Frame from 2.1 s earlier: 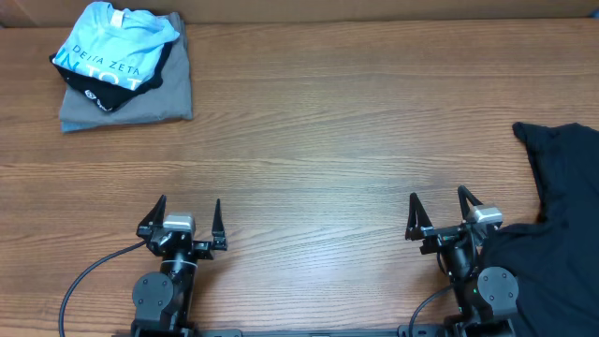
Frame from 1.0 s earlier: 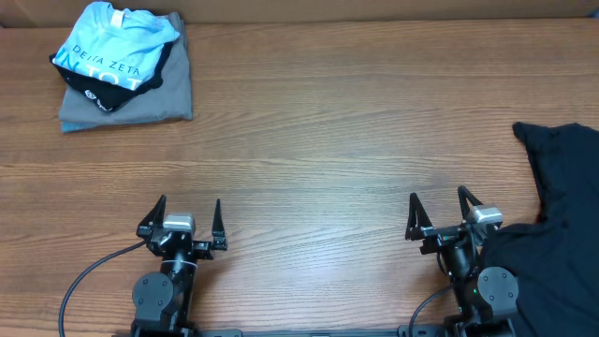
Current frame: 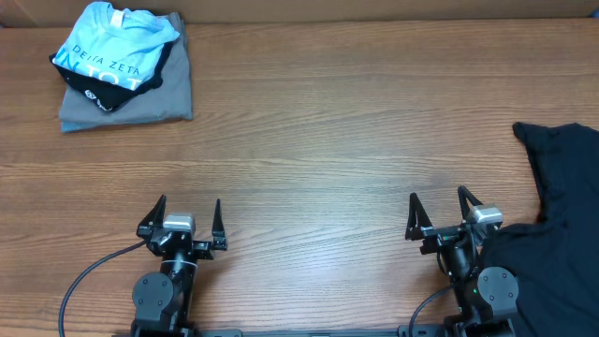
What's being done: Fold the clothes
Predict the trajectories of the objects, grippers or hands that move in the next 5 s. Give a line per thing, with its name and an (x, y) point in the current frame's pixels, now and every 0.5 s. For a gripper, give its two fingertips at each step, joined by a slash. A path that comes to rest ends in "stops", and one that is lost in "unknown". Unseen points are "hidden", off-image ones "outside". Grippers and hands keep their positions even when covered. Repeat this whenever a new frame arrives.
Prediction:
black T-shirt: (573, 239) (573, 239) (573, 239) (573, 239) (573, 239) (572, 238) (571, 237) (559, 231) (507, 212) (451, 206) (451, 206)
robot's left gripper: (164, 197)/(215, 199) (161, 195)/(213, 196) (145, 185)/(203, 187) (137, 133)/(199, 139) (166, 105)/(222, 117) (184, 98)/(237, 112) (184, 98)/(237, 113) (181, 96)/(235, 110) (165, 89)/(223, 101) (156, 69)/(218, 83) (294, 99)/(334, 122)
robot's right gripper: (412, 196)/(458, 189) (413, 193)/(459, 185) (422, 192)/(468, 184) (410, 160)/(457, 164) (413, 126)/(456, 142) (561, 126)/(584, 165) (542, 162)/(549, 173) (520, 123)/(520, 123) (375, 106)/(376, 106) (348, 124)/(370, 128) (466, 82)/(501, 100)

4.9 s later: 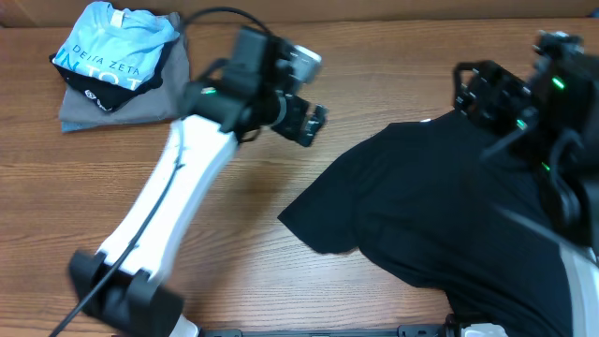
black T-shirt: (451, 206) (451, 206) (440, 204) (386, 195) (331, 185) (320, 183) (320, 183) (309, 180) (290, 176) (290, 176) (301, 173)
robot's left gripper: (278, 96)/(321, 119) (320, 136)/(343, 148) (331, 161)/(341, 167) (292, 155)/(292, 155) (174, 158)/(174, 158) (235, 79)/(259, 83) (277, 92)/(289, 96) (243, 100)/(249, 101) (192, 101)/(202, 99) (158, 44)/(182, 40) (149, 64)/(176, 59)
robot's right gripper: (456, 74)/(489, 91) (462, 101)/(497, 121) (456, 102)/(492, 122) (455, 104)/(491, 125) (456, 106)/(493, 126) (458, 102)/(495, 121) (454, 104)/(491, 123) (436, 122)/(471, 144) (443, 140)/(470, 160) (447, 153)/(454, 159) (451, 150)/(453, 152)

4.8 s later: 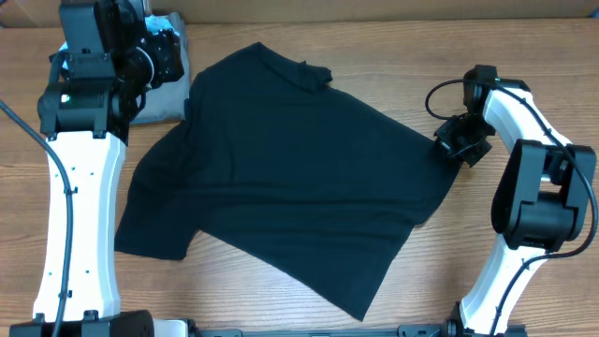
black T-shirt: (290, 176) (318, 169) (335, 165) (335, 165) (335, 165) (335, 165) (349, 167) (358, 168) (358, 168) (358, 168) (340, 174)
robot's left gripper: (145, 49)/(174, 44) (171, 70)/(199, 67) (198, 74)/(230, 75) (182, 95)/(235, 99) (158, 146)/(206, 140) (169, 151)/(215, 144) (170, 152)/(215, 145) (168, 163)/(215, 157) (208, 155)/(221, 155) (214, 176)/(236, 175) (197, 190)/(197, 190)
robot's right gripper: (443, 159)/(447, 162) (483, 120)/(484, 122) (486, 110)/(491, 116) (527, 68)/(540, 82) (498, 126)/(517, 145) (457, 209)/(460, 214) (503, 208)/(506, 216) (518, 155)/(528, 175) (512, 145)/(524, 167) (503, 144)/(518, 166) (503, 144)/(518, 166)

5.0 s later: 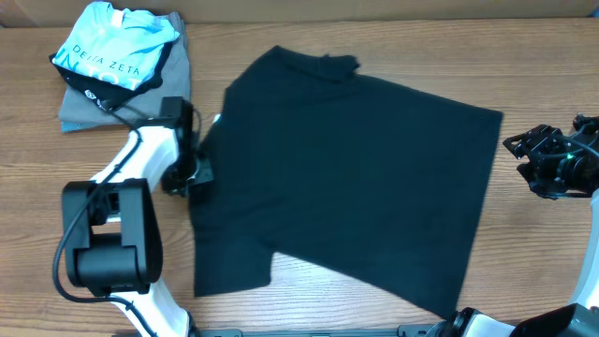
black T-shirt: (340, 174) (306, 182) (306, 182) (306, 182) (306, 182) (306, 182) (306, 182) (309, 179) (314, 174) stops
robot's left gripper: (197, 190)/(197, 190) (157, 208)/(166, 203) (152, 165)/(179, 154) (158, 164)/(185, 153) (161, 164)/(188, 153) (164, 163)/(191, 152) (171, 161)/(199, 151) (179, 160)/(207, 151) (183, 159)/(213, 150) stops
robot's right gripper: (503, 144)/(518, 166) (493, 147)/(510, 172) (458, 184)/(470, 200) (444, 175)/(455, 186) (461, 168)/(464, 171) (465, 130)/(469, 133) (449, 130)/(452, 133) (458, 107)/(459, 109) (462, 97)/(463, 98) (469, 95)/(477, 105) (455, 116)/(455, 116)

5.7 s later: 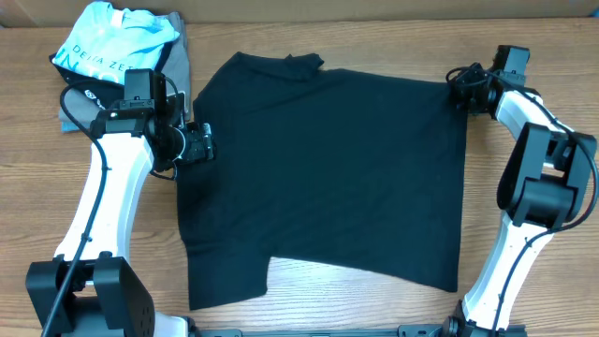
black T-shirt: (317, 170) (317, 170) (318, 170) (322, 166) (332, 162) (339, 160) stops
robot's left gripper: (183, 157)/(213, 149) (182, 154)/(213, 146) (183, 154)/(214, 146) (187, 154)/(218, 146) (187, 154)/(218, 146) (173, 156)/(205, 149) (181, 186)/(214, 181) (209, 264)/(239, 257) (219, 291)/(248, 286) (234, 291)/(236, 291) (240, 262)/(240, 262)
robot's right gripper: (453, 87)/(453, 87) (455, 87)/(468, 99) (463, 89)/(477, 98) (462, 86)/(464, 87) (471, 61)/(486, 70) (511, 35)/(532, 49) (507, 78)/(531, 97) (503, 86)/(527, 105) (502, 87)/(526, 107) (507, 93)/(532, 115) (539, 135)/(563, 167)

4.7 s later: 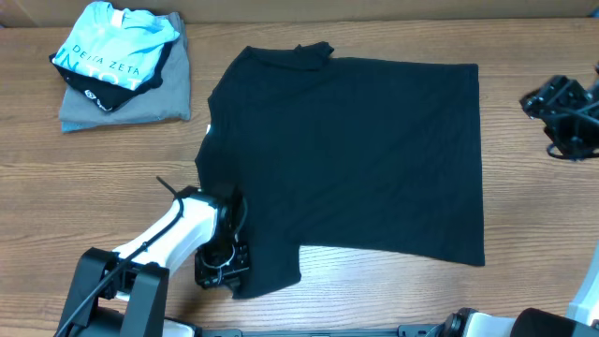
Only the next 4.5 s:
black T-shirt: (339, 160) (341, 157) (341, 157) (341, 157) (343, 156) (344, 153) (344, 145) (343, 137) stops
robot's left gripper: (235, 288)/(235, 288) (242, 252)/(242, 252) (235, 252)/(236, 251) (234, 251)/(235, 251) (226, 241)/(227, 241) (222, 203)/(224, 203) (225, 186)/(226, 186) (225, 143)/(227, 142) (226, 136)/(232, 136) (240, 169)/(258, 170)
robot's right gripper: (524, 105)/(549, 131) (510, 175)/(530, 203) (466, 241)/(478, 262) (463, 249)/(467, 258) (466, 259)/(466, 260) (461, 239)/(462, 239) (462, 217)/(462, 217) (474, 189)/(474, 190) (476, 184)/(476, 184) (476, 185)/(476, 185)

